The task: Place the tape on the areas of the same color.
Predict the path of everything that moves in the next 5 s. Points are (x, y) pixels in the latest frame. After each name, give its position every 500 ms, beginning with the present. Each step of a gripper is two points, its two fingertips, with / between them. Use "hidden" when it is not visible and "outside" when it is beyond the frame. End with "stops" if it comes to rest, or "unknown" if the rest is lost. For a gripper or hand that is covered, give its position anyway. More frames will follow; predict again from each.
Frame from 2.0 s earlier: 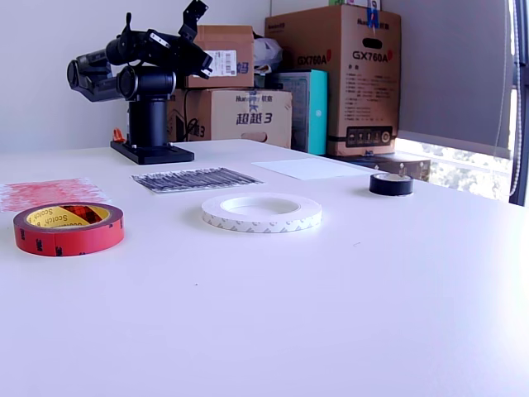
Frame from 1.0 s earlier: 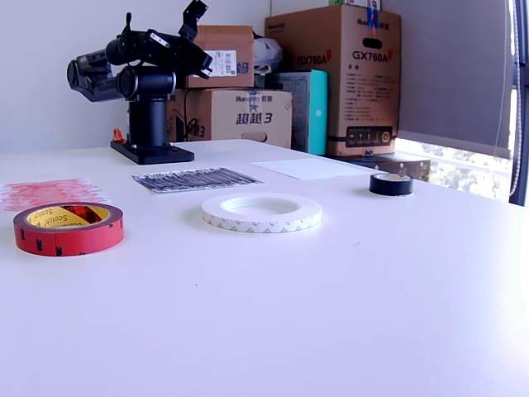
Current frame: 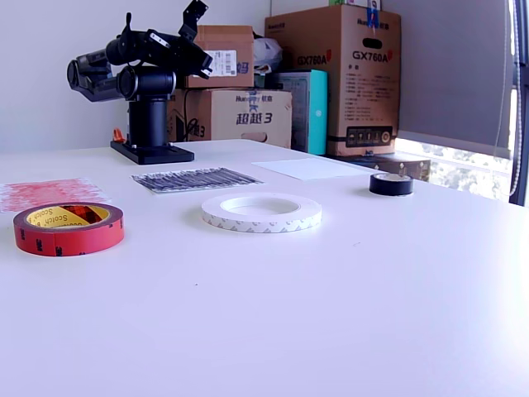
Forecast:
black robot gripper: (205, 78)/(209, 75) (206, 72)/(211, 69) (211, 32)/(215, 30) outside outside (377, 88)/(386, 86) (371, 105)/(386, 102) (361, 125)/(384, 121) (357, 145)/(383, 141) (358, 159)/(385, 156) (363, 169)/(389, 165)

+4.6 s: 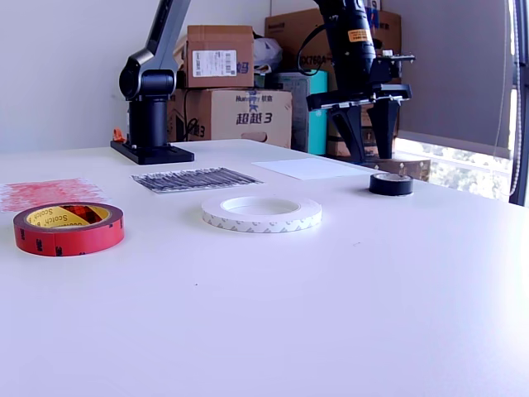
black tape roll: (391, 184) (391, 184) (391, 184) (389, 183) (380, 163) (321, 115) (211, 78) (175, 132) (189, 143) (197, 151) (199, 157)
black robot gripper: (359, 162)/(385, 159) (364, 171)/(390, 167) (362, 185)/(386, 181) (365, 184)/(381, 181) (360, 165)/(370, 163) (301, 117)/(311, 115) (188, 82)/(198, 80) (152, 135)/(163, 134) (166, 144)/(177, 143) (174, 151)/(185, 150) (177, 156)/(188, 156)

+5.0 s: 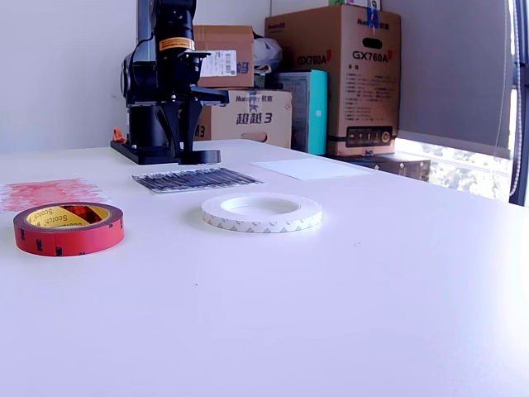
black tape roll: (199, 157) (189, 170) (186, 174) stops
black robot gripper: (177, 156)/(188, 156) (171, 158)/(190, 157) (170, 157)/(191, 156) (182, 83)/(205, 81) (207, 60)/(234, 57) (204, 127)/(234, 125) (201, 194)/(234, 193) (202, 194)/(236, 193) (181, 189)/(219, 188) (184, 195)/(227, 193) (198, 209)/(241, 205)

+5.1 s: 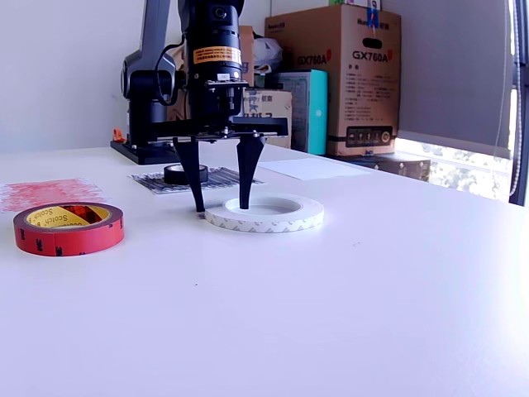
white tape roll: (264, 213) (264, 213) (253, 213) (261, 202) (279, 172) (312, 187) (344, 202) stops
black robot gripper: (201, 212)/(244, 208) (193, 210)/(232, 208) (189, 210)/(217, 208) (197, 200)/(224, 198) (216, 170)/(242, 167) (286, 147)/(307, 144) (357, 124)/(373, 122) (293, 148)/(313, 146) (254, 168)/(285, 165) (272, 178)/(312, 174) (271, 197)/(313, 192)

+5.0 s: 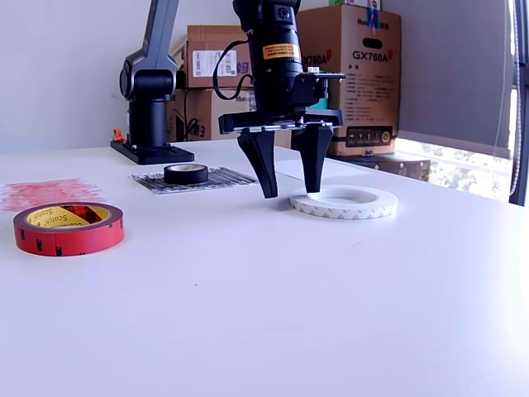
white tape roll: (344, 202) (344, 202) (343, 201) (339, 181) (353, 125) (375, 97) (369, 124) (352, 140) (322, 143) (310, 148) (309, 155)
black robot gripper: (271, 197)/(313, 192) (278, 200)/(320, 194) (281, 206)/(316, 200) (285, 186)/(309, 180) (302, 131)/(324, 124) (339, 102)/(354, 96) (351, 129)/(360, 125) (341, 145)/(349, 141) (302, 148)/(313, 143) (288, 153)/(301, 149) (289, 153)/(302, 149)

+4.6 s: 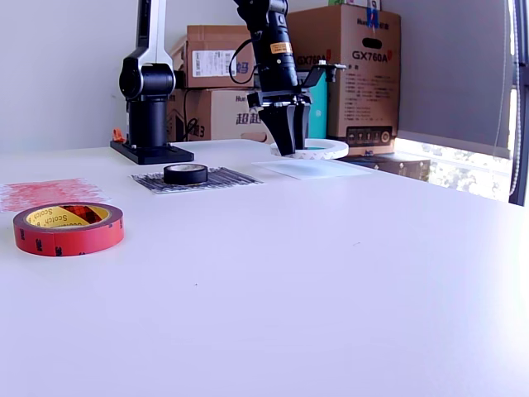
white tape roll: (309, 149) (309, 157) (309, 165) stops
black robot gripper: (287, 155)/(300, 151) (290, 152)/(303, 149) (293, 150)/(306, 148) (303, 105)/(323, 105) (172, 70)/(205, 70) (31, 111)/(58, 111) (2, 127)/(26, 125) (0, 138)/(21, 136) (9, 167)/(32, 167) (19, 191)/(43, 193) (22, 206)/(46, 209)

